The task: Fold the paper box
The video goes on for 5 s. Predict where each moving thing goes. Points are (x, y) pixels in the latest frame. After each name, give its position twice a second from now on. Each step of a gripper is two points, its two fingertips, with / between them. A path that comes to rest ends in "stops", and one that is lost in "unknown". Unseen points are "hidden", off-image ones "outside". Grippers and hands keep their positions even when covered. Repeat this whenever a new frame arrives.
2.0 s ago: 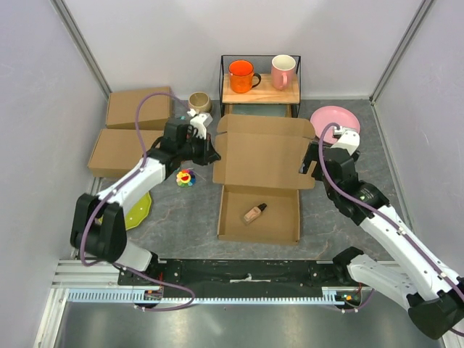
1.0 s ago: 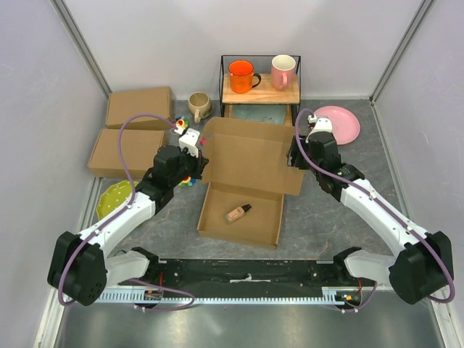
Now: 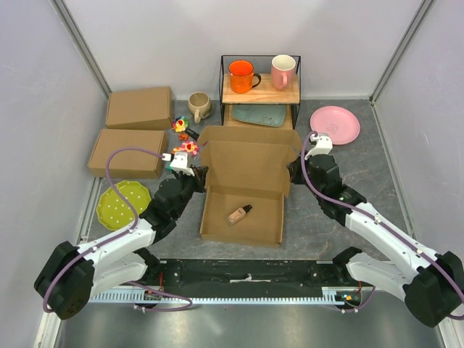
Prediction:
brown cardboard box: (246, 185) (253, 180) (253, 180) (256, 181) (256, 180) (255, 182) (254, 186) (254, 186) (256, 186) (253, 186) (253, 187)
small beige bottle with black cap: (239, 215) (246, 209) (246, 208) (249, 208) (252, 207) (251, 210) (247, 214) (249, 214) (252, 212) (247, 209) (247, 207)
robot's left gripper: (207, 166)/(207, 166) (207, 158)/(211, 158) (202, 149)/(211, 151) (215, 153)/(215, 153) (215, 158)/(215, 158) (212, 157)/(217, 159) (207, 151)/(219, 155) (214, 169)/(215, 170) stops
robot's right gripper: (288, 165)/(288, 165) (296, 161)/(296, 161) (296, 161)/(296, 161) (298, 162)/(298, 162) (298, 159)/(298, 159) (297, 166)/(297, 166) (297, 166)/(297, 166) (297, 165)/(297, 165) (290, 164)/(300, 162) (295, 169)/(296, 169) (293, 169)/(293, 169)

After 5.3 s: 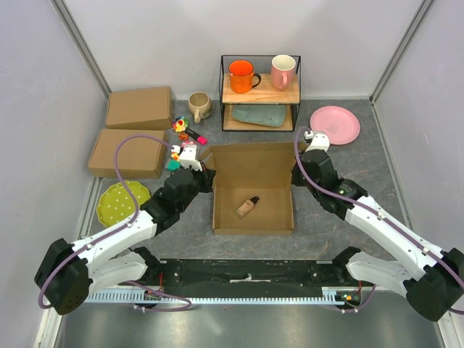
brown cardboard box: (253, 188) (253, 191) (254, 193) (255, 193) (258, 193) (259, 192) (260, 192) (260, 192) (260, 199) (259, 204) (256, 205)
small beige bottle with black cap: (247, 207) (247, 207) (248, 208) (250, 207) (252, 207) (253, 206) (253, 205) (255, 200) (255, 202) (254, 205) (251, 206)
robot's left gripper: (215, 170)/(215, 170) (215, 174)/(215, 174) (215, 172)/(215, 172) (218, 171)/(218, 171) (222, 170)/(222, 170) (222, 172)/(222, 172) (223, 171)/(223, 171) (222, 184)/(222, 184) (223, 189)/(223, 189) (223, 192)/(223, 192) (206, 202)/(207, 202)
robot's right gripper: (293, 170)/(293, 170) (292, 173)/(292, 173) (291, 175)/(291, 175) (290, 186)/(296, 186) (293, 186)/(298, 186) (293, 188)/(297, 188) (292, 189)/(295, 189) (292, 196)/(296, 196) (293, 194)/(305, 195) (312, 179)/(326, 180) (286, 171)/(300, 170)

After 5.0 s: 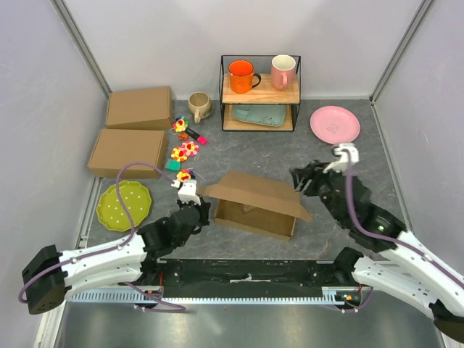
brown cardboard box: (256, 205) (255, 206) (260, 208) (263, 210) (267, 212) (266, 214) (267, 214) (266, 216) (265, 218) (260, 221) (257, 223)
robot's left gripper: (208, 202)/(209, 203) (189, 199)/(191, 199) (213, 194)/(219, 194) (222, 200)/(227, 200) (225, 202)/(229, 202) (225, 205)/(229, 205) (227, 209)/(231, 209) (223, 214)/(233, 212) (230, 218)/(236, 218) (218, 219)/(228, 218) (209, 207)/(216, 207)
robot's right gripper: (291, 168)/(305, 167) (271, 194)/(283, 191) (273, 204)/(285, 201) (284, 203)/(300, 204) (284, 212)/(305, 216) (286, 211)/(305, 216) (285, 212)/(305, 215) (285, 212)/(304, 215) (283, 212)/(303, 215) (284, 210)/(304, 213) (286, 204)/(292, 204)

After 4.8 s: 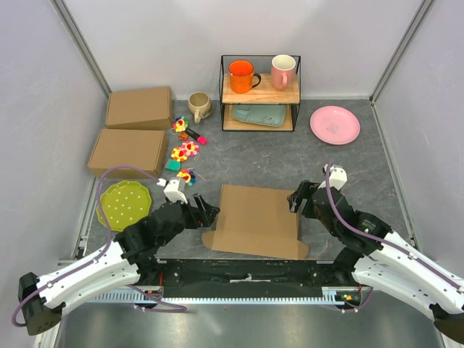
brown cardboard box: (257, 223) (257, 224) (257, 224) (257, 218) (256, 212) (255, 203) (254, 196) stops
robot's left gripper: (200, 208)/(218, 208) (222, 226)/(222, 226) (215, 211)/(225, 211) (206, 221)/(220, 220) (219, 211)/(221, 211) (218, 189)/(220, 188) (215, 194)/(221, 192) (205, 187)/(207, 187) (207, 197)/(207, 197) (212, 195)/(212, 195) (214, 198)/(214, 198)
robot's right gripper: (289, 197)/(309, 200) (285, 219)/(285, 219) (279, 204)/(297, 207) (284, 215)/(302, 220) (283, 205)/(292, 208) (279, 183)/(289, 186) (277, 184)/(292, 187) (297, 185)/(297, 185) (296, 199)/(296, 199) (295, 205)/(295, 205) (293, 205)/(293, 205)

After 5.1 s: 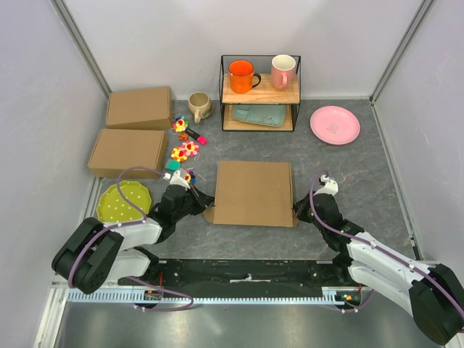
brown cardboard box: (254, 194) (256, 189) (259, 190) (260, 189) (258, 184) (259, 177) stops
robot's left gripper: (214, 198)/(214, 198) (215, 193)/(215, 193) (214, 191)/(214, 191) (215, 185)/(215, 185) (214, 177)/(214, 177) (214, 170)/(214, 170) (207, 170)/(207, 170) (190, 169)/(191, 169) (189, 167)/(190, 167) (188, 167)/(189, 166) (187, 163)/(189, 163)
robot's right gripper: (292, 205)/(292, 205) (296, 201)/(296, 201) (300, 189)/(300, 189) (301, 186)/(301, 186) (301, 183)/(301, 183) (304, 177)/(304, 177) (306, 168)/(319, 170) (300, 167)/(314, 168) (302, 165)/(305, 165) stops

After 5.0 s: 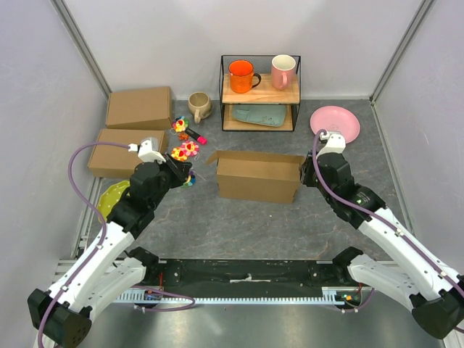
robot's left gripper: (187, 163)/(189, 163) (187, 163)/(189, 163) (185, 162)/(188, 161) (194, 161)/(201, 161) (203, 159)/(211, 162) (207, 160)/(211, 161) (209, 160)/(213, 161) (212, 162)/(212, 162) (215, 161)/(215, 161) (216, 162)/(216, 162) (219, 165)/(219, 165)

